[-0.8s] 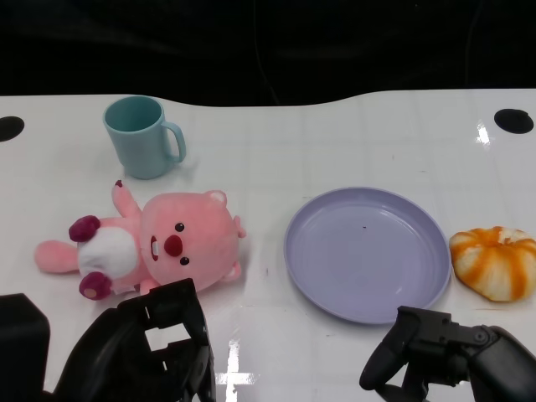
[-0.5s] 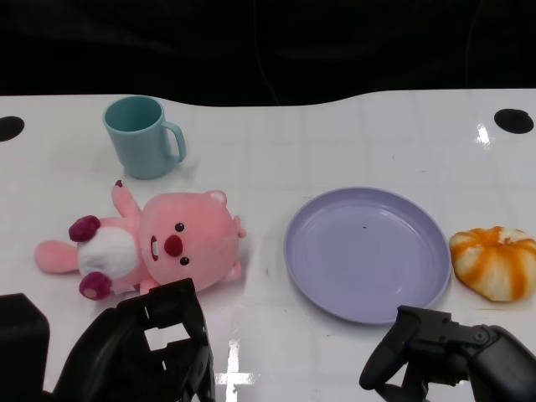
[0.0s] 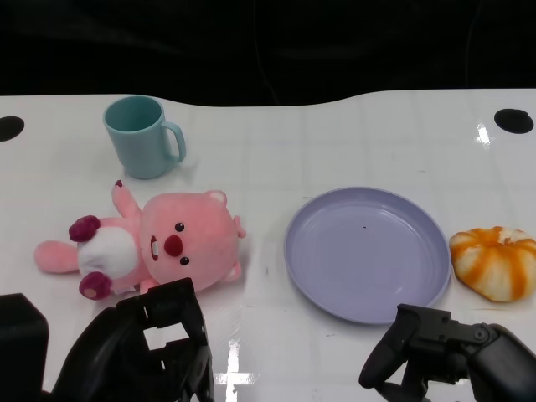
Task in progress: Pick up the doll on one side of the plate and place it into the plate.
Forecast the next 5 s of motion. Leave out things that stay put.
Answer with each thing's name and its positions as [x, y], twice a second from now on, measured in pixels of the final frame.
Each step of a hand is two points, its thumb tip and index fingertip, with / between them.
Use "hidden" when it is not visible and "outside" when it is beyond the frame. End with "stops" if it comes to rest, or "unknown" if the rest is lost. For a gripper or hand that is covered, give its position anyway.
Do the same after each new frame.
pink plush doll: [151, 245] [151, 245] [151, 245] [151, 245] [151, 245] [151, 245] [151, 245] [152, 246] [153, 246] [155, 246] [165, 240]
left black robot hand: [210, 400]/[205, 347] [211, 400]/[208, 337] [206, 358]/[203, 280] [197, 322]/[194, 229] [170, 310]/[170, 203] [147, 297]/[148, 184] [142, 281]/[137, 197] [140, 274]/[135, 207] [141, 274]/[139, 215] [142, 273]/[143, 223] [148, 265]/[157, 209]
right black robot hand: [377, 386]/[363, 383] [376, 387]/[363, 384] [372, 390]/[358, 386] [368, 392]/[354, 387] [368, 389]/[353, 385] [367, 388]/[352, 384] [366, 389]/[351, 385] [366, 391]/[351, 387] [367, 395]/[351, 391] [367, 398]/[352, 394] [362, 394]/[347, 389]

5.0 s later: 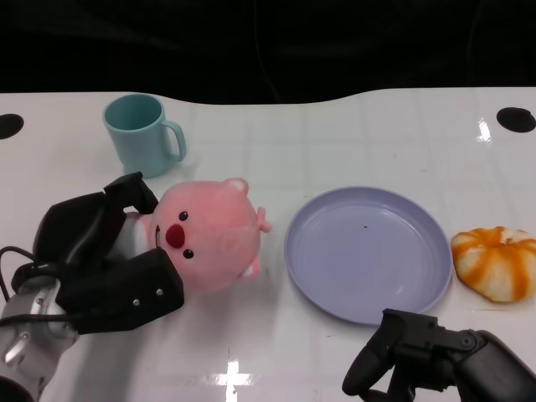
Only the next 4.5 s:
pink plush doll: [165, 240] [238, 222] [313, 214] [353, 225] [369, 250] stops
left black robot hand: [148, 265]/[157, 209] [216, 246]/[227, 184] [292, 238]/[294, 180] [338, 240]/[331, 171] [364, 247]/[348, 157] [331, 237]/[332, 167] [297, 228]/[317, 176] [259, 313]/[262, 252] [228, 386]/[232, 312] [225, 400]/[227, 336]
right black robot hand: [362, 394]/[347, 389] [360, 396]/[345, 391] [357, 400]/[340, 395] [356, 400]/[339, 397] [358, 400]/[341, 396] [360, 399]/[344, 394] [363, 397]/[348, 393] [360, 397]/[345, 392] [360, 396]/[345, 391] [368, 395]/[354, 391]

